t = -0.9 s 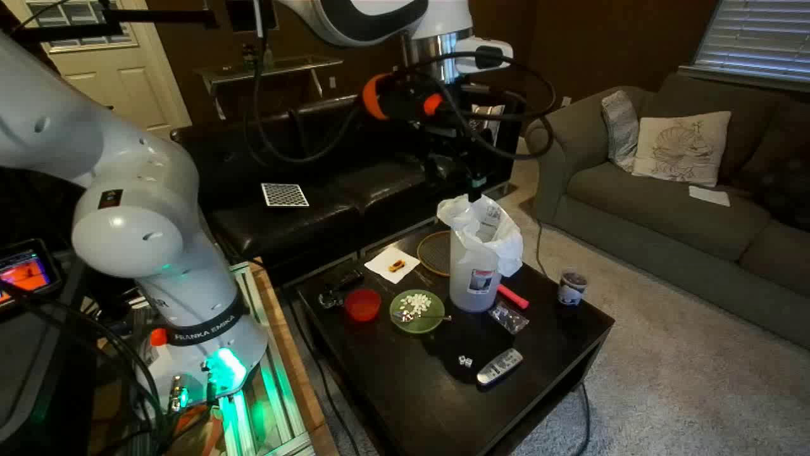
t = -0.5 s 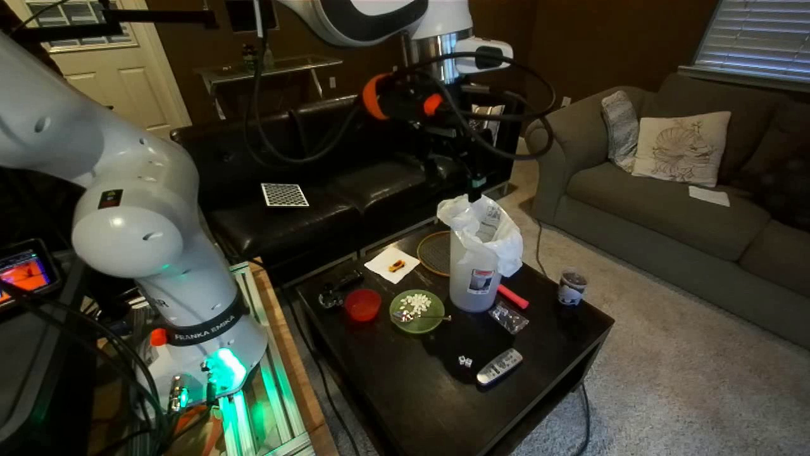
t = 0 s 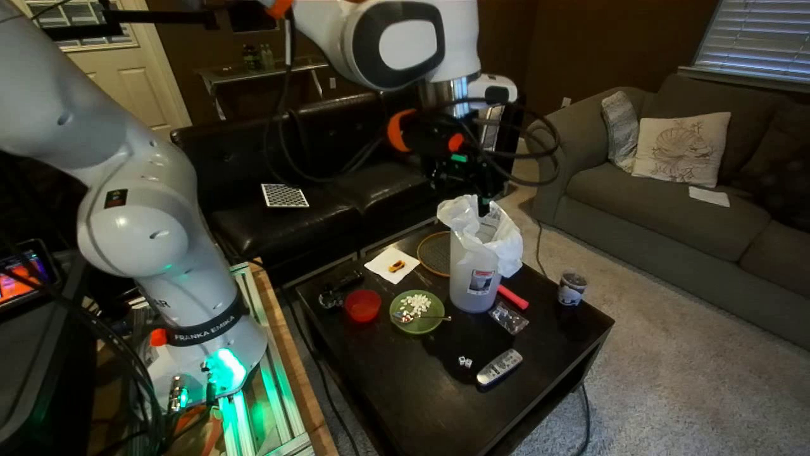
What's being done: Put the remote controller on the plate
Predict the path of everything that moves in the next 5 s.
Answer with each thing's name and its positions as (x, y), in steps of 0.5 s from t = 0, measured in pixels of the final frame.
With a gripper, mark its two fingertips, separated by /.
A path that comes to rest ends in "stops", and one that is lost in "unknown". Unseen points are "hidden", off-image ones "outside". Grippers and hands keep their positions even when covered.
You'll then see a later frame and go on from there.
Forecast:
gripper: (486, 212)/(447, 200) (481, 260)/(446, 245) (480, 261)/(445, 246) (469, 303)/(437, 287) (469, 324)/(439, 306) (491, 349)/(464, 330) (506, 363)/(481, 343) (512, 375)/(486, 354) (511, 380)/(487, 360) (506, 378)/(493, 367) (498, 363)/(484, 354)

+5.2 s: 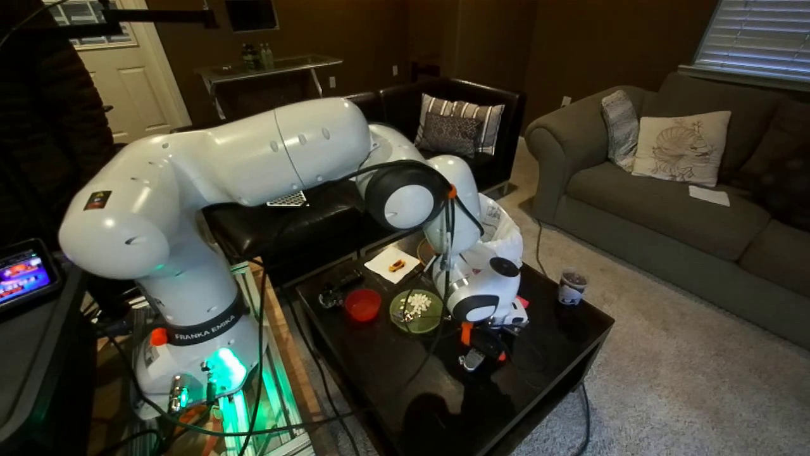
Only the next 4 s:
silver remote controller: (480, 352) (435, 335) (415, 319) (408, 303) (405, 296) (407, 301) (404, 305) stops
gripper: (487, 359)/(473, 350) (441, 336)/(427, 331) (425, 329)/(410, 324) (418, 313)/(404, 311) (414, 302)/(400, 303) (416, 309)/(402, 309) (413, 311)/(396, 311) (421, 309)/(396, 311) (424, 298)/(398, 303)

